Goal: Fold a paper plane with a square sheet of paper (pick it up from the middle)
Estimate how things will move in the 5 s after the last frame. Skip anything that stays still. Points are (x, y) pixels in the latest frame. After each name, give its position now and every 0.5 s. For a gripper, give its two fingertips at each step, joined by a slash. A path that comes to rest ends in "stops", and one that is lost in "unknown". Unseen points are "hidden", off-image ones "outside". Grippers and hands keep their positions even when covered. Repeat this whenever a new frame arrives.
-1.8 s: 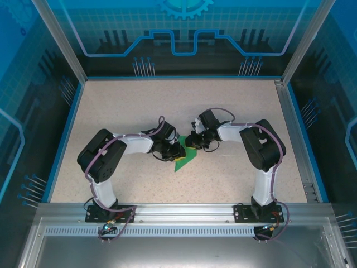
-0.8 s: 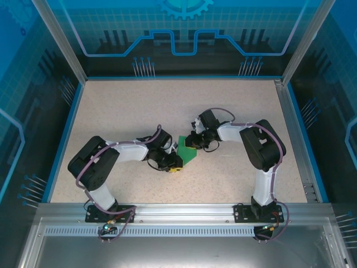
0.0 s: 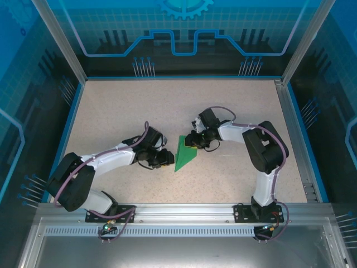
robot's left gripper: (169, 164)/(173, 163) (172, 155)/(179, 153) (172, 156)/(179, 155) (173, 158)/(179, 157) stops
robot's right gripper: (185, 145)/(189, 146) (195, 147)/(202, 149) (193, 152)/(199, 154) (192, 152)/(197, 154) (192, 151)/(197, 154) (189, 149)/(194, 152) (192, 150)/(198, 153) (189, 151)/(195, 153) (191, 150)/(197, 152) (190, 152)/(196, 154) (186, 151)/(192, 153)

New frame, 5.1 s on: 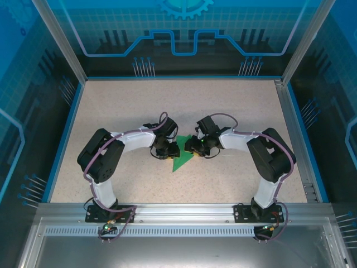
green folded paper: (183, 151) (183, 151) (183, 151) (182, 151) (182, 150) (184, 149) (191, 148) (197, 147) (195, 150) (183, 156) (182, 156)
robot's left gripper: (173, 158)/(177, 158) (173, 158)/(177, 158) (173, 158)/(177, 158) (173, 158)/(177, 158) (173, 158)/(177, 158) (173, 158)/(177, 158) (174, 158)/(179, 157) (152, 150)/(160, 147) (138, 151)/(148, 145) (135, 153)/(146, 147) (152, 159)/(163, 154)
robot's right gripper: (186, 150)/(191, 153) (189, 150)/(195, 152) (189, 151)/(195, 154) (187, 151)/(193, 153) (182, 143)/(188, 146) (180, 146)/(183, 148) (180, 145)/(181, 146) (196, 133)/(197, 133) (192, 148)/(194, 147) (171, 158)/(183, 154) (184, 146)/(193, 147)

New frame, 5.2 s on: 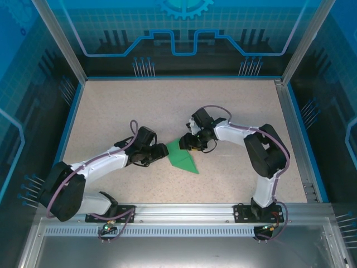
robot's left gripper: (155, 158)/(166, 153) (156, 159)/(167, 154) (157, 159)/(168, 154) (158, 158)/(169, 153) (158, 157)/(169, 152) (158, 157)/(169, 153) (160, 158)/(171, 153) (163, 158)/(173, 153) (165, 160)/(175, 155) (169, 159)/(178, 154) (176, 157)/(182, 153)
robot's right gripper: (181, 148)/(189, 149) (185, 147)/(187, 148) (192, 148)/(195, 150) (195, 140)/(206, 144) (197, 143)/(210, 147) (196, 141)/(209, 146) (192, 144)/(202, 146) (188, 160)/(190, 160) (191, 161)/(193, 161) stops

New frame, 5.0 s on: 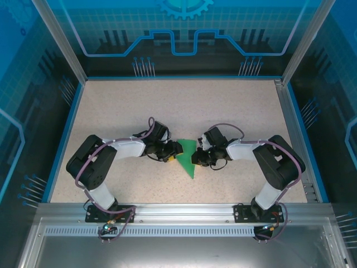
robot's left gripper: (176, 157)/(182, 153) (180, 156)/(185, 152) (185, 151)/(187, 149) (185, 150)/(185, 150) (184, 151)/(185, 151) (185, 150)/(185, 150) (185, 150)/(185, 150) (176, 147)/(184, 143) (170, 147)/(178, 142) (171, 150)/(182, 143) (179, 149)/(186, 145)
robot's right gripper: (192, 163)/(194, 163) (191, 162)/(194, 163) (191, 162)/(194, 163) (196, 155)/(204, 156) (188, 169)/(195, 163) (189, 167)/(193, 163) (192, 164)/(192, 164) (191, 167)/(191, 167) (192, 166)/(192, 166) (189, 166)/(189, 166) (193, 165)/(194, 165)

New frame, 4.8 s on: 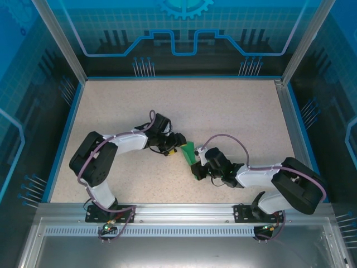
robot's left gripper: (176, 151)/(185, 145) (182, 149)/(187, 146) (182, 149)/(186, 146) (176, 149)/(184, 144) (173, 149)/(180, 145) (175, 149)/(181, 146) (180, 152)/(185, 149) (187, 151)/(191, 148) (191, 148)/(196, 145) stops

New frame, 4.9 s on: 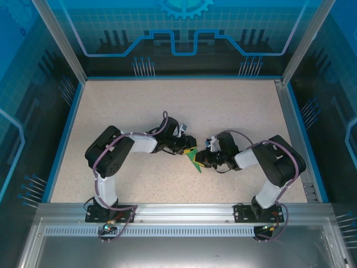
robot's right gripper: (193, 160)/(194, 161) (196, 161)/(198, 162) (197, 163)/(198, 163) (200, 166)/(202, 166) (199, 161)/(204, 163) (196, 161)/(202, 163) (195, 162)/(200, 163) (196, 164)/(200, 164) (196, 165)/(200, 166) (196, 163)/(200, 164) (196, 164)/(197, 164)

